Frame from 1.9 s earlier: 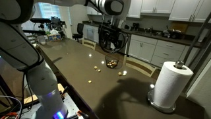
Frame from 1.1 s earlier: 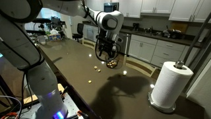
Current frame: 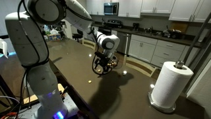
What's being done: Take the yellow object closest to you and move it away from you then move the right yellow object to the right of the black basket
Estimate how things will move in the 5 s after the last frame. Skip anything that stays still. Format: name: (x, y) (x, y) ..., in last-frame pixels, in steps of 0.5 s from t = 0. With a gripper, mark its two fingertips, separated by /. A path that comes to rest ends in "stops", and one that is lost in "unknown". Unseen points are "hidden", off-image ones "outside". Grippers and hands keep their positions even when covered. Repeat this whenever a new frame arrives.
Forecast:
small yellow round piece: (90, 82) (90, 82) (90, 82) (90, 82) (90, 82) (90, 82) (90, 82) (90, 82) (90, 82) (90, 81) (94, 78)
gripper: (102, 74)/(95, 69) (98, 78)/(92, 72) (98, 83)/(93, 77) (98, 84)/(93, 78) (97, 81)/(91, 76) (93, 82)/(89, 76) (91, 84)/(87, 79) (90, 84)/(87, 81) (89, 83)/(88, 82) (89, 82)/(89, 81) (93, 78)/(93, 78)

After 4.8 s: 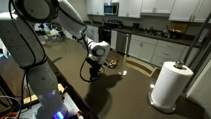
small yellow round piece: (91, 80) (98, 74) (107, 66) (113, 65) (118, 67) (121, 68) (121, 75) (121, 77) stops
gripper: (91, 80)/(91, 80) (98, 73)/(98, 73) (108, 64)/(107, 64) (112, 65)/(112, 65) (119, 68)/(118, 68) (122, 67)/(122, 66) (122, 70)/(119, 68) (122, 70)/(117, 66) (118, 66)/(112, 62) (113, 66)/(107, 62) (109, 68)/(102, 64)

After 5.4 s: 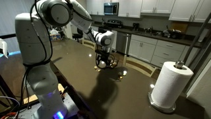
small pale yellow piece: (99, 70) (99, 70) (99, 70) (100, 70) (100, 69) (104, 65) (109, 65) (114, 66) (117, 68) (120, 70) (120, 73)
gripper: (105, 68)/(99, 65) (104, 71)/(97, 68) (104, 73)/(99, 71) (102, 72)/(101, 71) (100, 71)/(99, 70) (104, 66)/(103, 66) (110, 64)/(110, 64) (114, 66)/(114, 66) (117, 69)/(117, 68) (121, 70)/(121, 70) (120, 75)/(120, 74)

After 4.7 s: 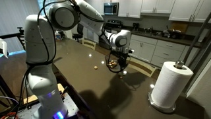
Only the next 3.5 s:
small pale yellow piece: (121, 71) (120, 75) (119, 76) (118, 77) stops
gripper: (122, 71)/(121, 70) (120, 76)/(119, 76) (122, 75)/(121, 74) (124, 75)/(120, 72) (124, 71)/(119, 68) (122, 66)/(117, 63) (120, 64)/(113, 60) (118, 63)/(111, 60)

